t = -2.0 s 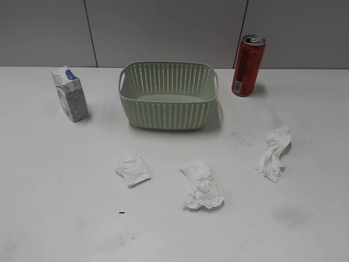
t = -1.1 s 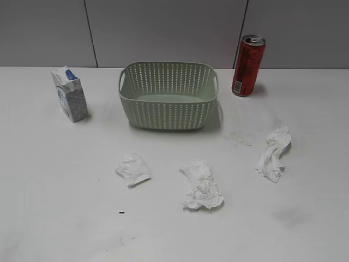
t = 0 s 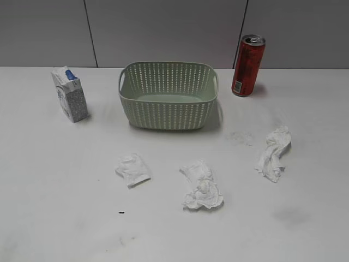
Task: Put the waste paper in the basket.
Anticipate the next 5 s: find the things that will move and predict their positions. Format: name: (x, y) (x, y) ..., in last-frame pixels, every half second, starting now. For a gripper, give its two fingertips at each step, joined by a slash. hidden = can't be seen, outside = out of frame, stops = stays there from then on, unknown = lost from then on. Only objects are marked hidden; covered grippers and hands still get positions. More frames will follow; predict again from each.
small crumpled white tissue: (133, 170) (133, 170) (133, 170) (133, 170) (133, 170) hidden (140, 148) (156, 75) (178, 46) (181, 92) hidden
robot's left gripper: outside outside (18, 129)/(46, 152) (93, 135)/(112, 157) (120, 153)/(137, 174) (128, 159)/(142, 179) (133, 166)/(133, 166) (153, 69)/(153, 69) (181, 49)/(181, 49) (157, 74)/(179, 91) (131, 49)/(154, 65)

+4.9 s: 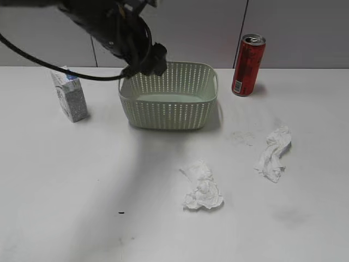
long twisted white tissue: (274, 154) (274, 154) (274, 154) (274, 154) (274, 154) (274, 154) (268, 143) (246, 97) (216, 42) (189, 48) (178, 87)
robot's left gripper: (139, 56)/(162, 73) (23, 36)/(53, 48) outside outside outside stops
robot's right gripper: outside outside outside outside (344, 124)/outside (266, 126)/(294, 120) (260, 153)/(283, 147) (267, 148)/(268, 148) (202, 36)/(202, 36) (177, 31)/(178, 31) (165, 79)/(190, 75)

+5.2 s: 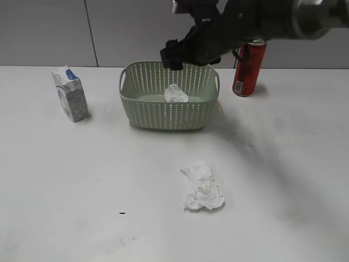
large crumpled white tissue: (202, 186) (202, 186) (202, 186) (202, 186) (202, 186) (202, 186) (202, 187) (204, 194) (205, 173) (200, 71) (181, 50)
robot's left gripper: outside outside outside (4, 70)/(29, 97) (155, 109)/(168, 138) (190, 161)/(195, 190) (200, 166)/(205, 194) (202, 182)/(207, 205) (207, 178)/(208, 180) (199, 77)/(200, 78) (179, 48)/(181, 50)
robot's right gripper: (166, 64)/(190, 60) (247, 60)/(272, 45) outside outside outside outside outside stops

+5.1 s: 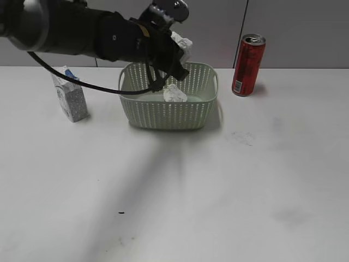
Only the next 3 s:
large crumpled white tissue: (178, 48) (173, 67) (168, 104) stops
robot's left gripper: (178, 52)/(181, 55) (166, 43)/(189, 65) (102, 21)/(129, 34) outside/(2, 49) outside outside outside

